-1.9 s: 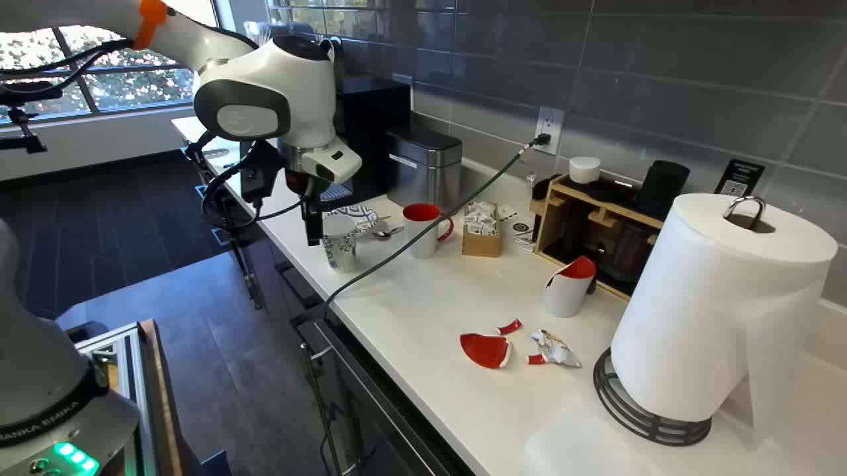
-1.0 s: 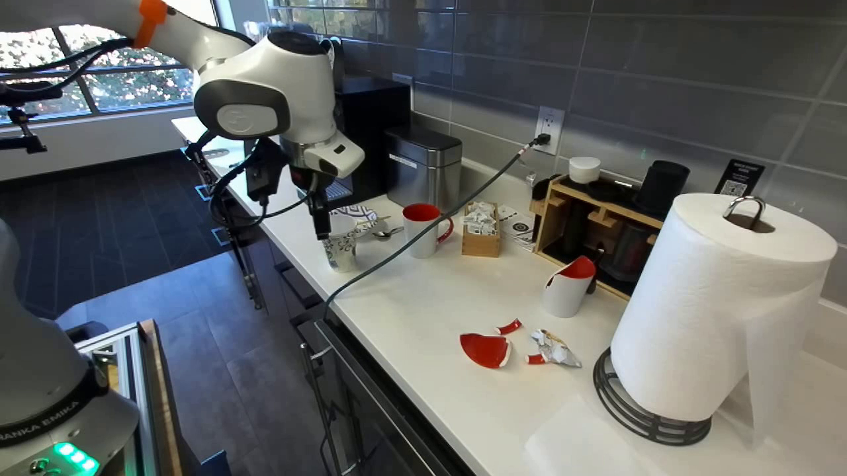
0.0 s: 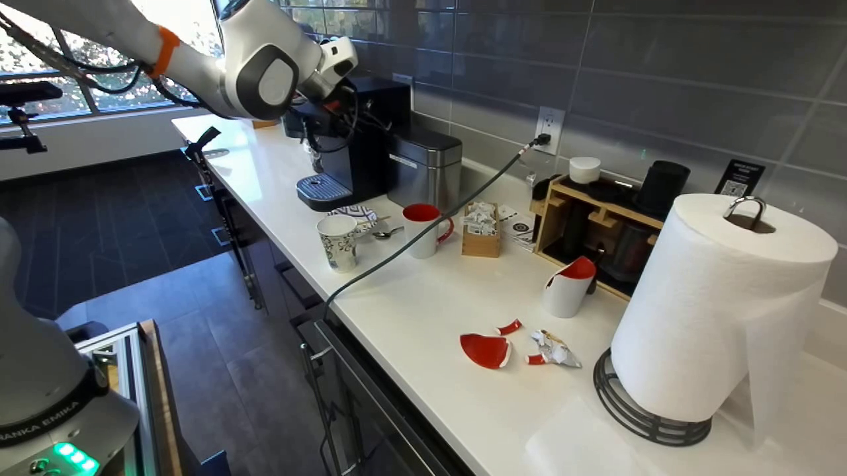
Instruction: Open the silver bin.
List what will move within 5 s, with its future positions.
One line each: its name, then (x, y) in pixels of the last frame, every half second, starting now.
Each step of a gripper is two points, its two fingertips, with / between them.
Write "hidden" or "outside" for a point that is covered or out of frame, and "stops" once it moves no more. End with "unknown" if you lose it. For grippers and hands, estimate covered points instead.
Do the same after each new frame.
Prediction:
gripper: (392, 133)/(366, 130) (424, 111)/(396, 123) (421, 123)/(393, 128) (425, 101)/(397, 114) (422, 79)/(399, 107) (420, 117)/(403, 143) (423, 126)/(406, 151) (423, 125)/(406, 150) (421, 95)/(412, 126) (394, 91)/(387, 122) (395, 104)/(389, 138)

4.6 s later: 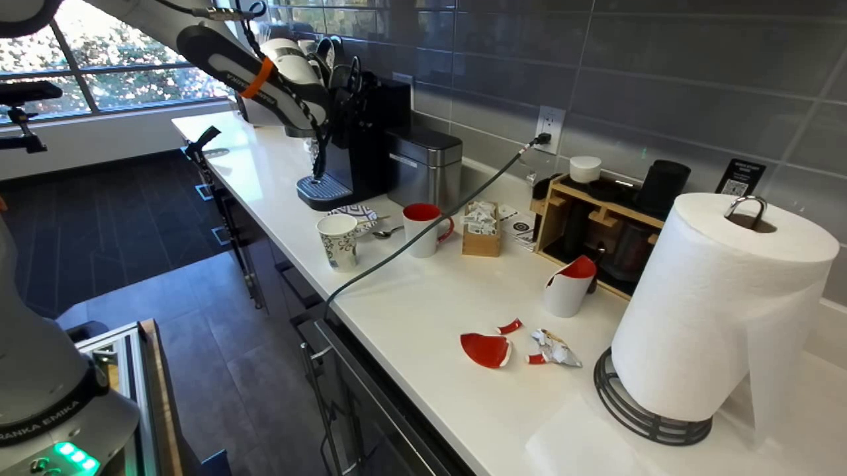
gripper: (386, 88)/(379, 119) (399, 110)/(394, 144) (402, 115)/(398, 150) (396, 108)/(393, 142) (397, 106)/(395, 140) (402, 109)/(400, 142) (407, 108)/(405, 141) (407, 92)/(406, 126) (409, 57)/(411, 94) (402, 97)/(400, 131) (401, 108)/(398, 141)

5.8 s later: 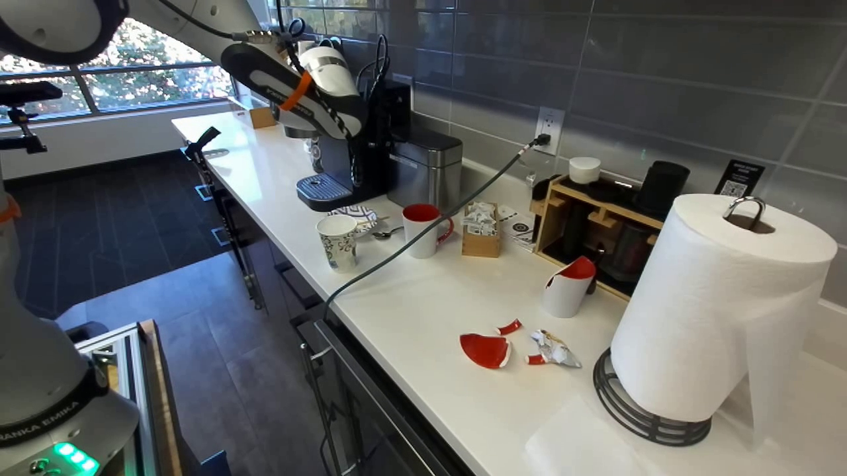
silver bin lid: (423, 138) (423, 138) (423, 138) (424, 136) (424, 134) (425, 132) (428, 126) (431, 121) (435, 116) stops
gripper: (406, 106)/(404, 140) (407, 105)/(405, 138) (407, 106)/(405, 139) (407, 112)/(404, 144) (408, 106)/(407, 139) (410, 92)/(410, 126) (413, 78)/(414, 113) (423, 80)/(424, 114) (432, 79)/(433, 112) (438, 79)/(437, 112) (441, 69)/(440, 103)

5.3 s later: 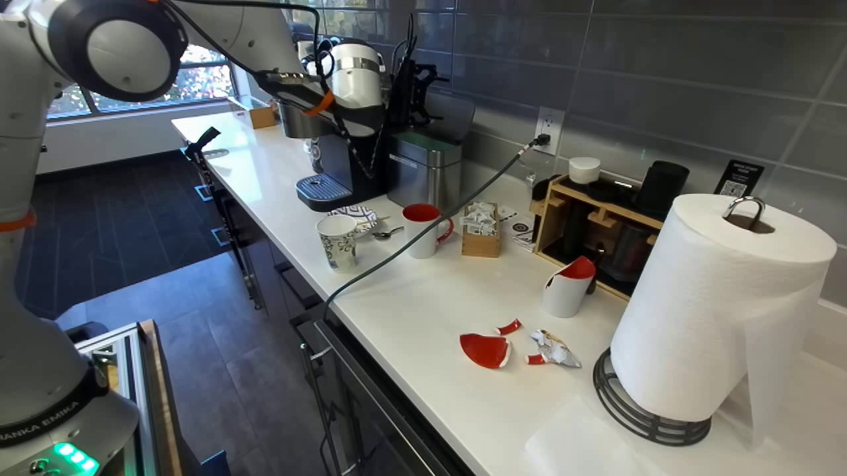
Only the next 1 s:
gripper: (446, 81)/(442, 115) (440, 94)/(431, 130) (385, 84)/(380, 122)

